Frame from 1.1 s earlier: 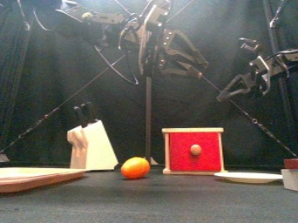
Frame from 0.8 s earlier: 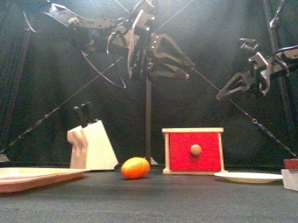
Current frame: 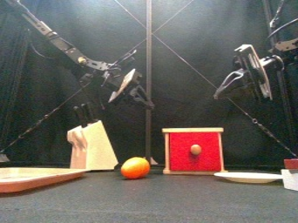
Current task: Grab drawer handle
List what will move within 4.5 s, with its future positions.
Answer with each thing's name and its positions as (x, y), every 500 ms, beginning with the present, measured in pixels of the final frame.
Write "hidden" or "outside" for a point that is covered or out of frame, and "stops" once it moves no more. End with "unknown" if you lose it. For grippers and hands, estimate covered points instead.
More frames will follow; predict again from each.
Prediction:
robot's left gripper: (145, 98) (146, 106) (153, 101) (165, 109) (169, 121) (170, 125) (169, 126) stops
robot's right gripper: (225, 91) (222, 84) (228, 89) (232, 98) (225, 114) (213, 126) (206, 133) (201, 137) (200, 141) (198, 143)

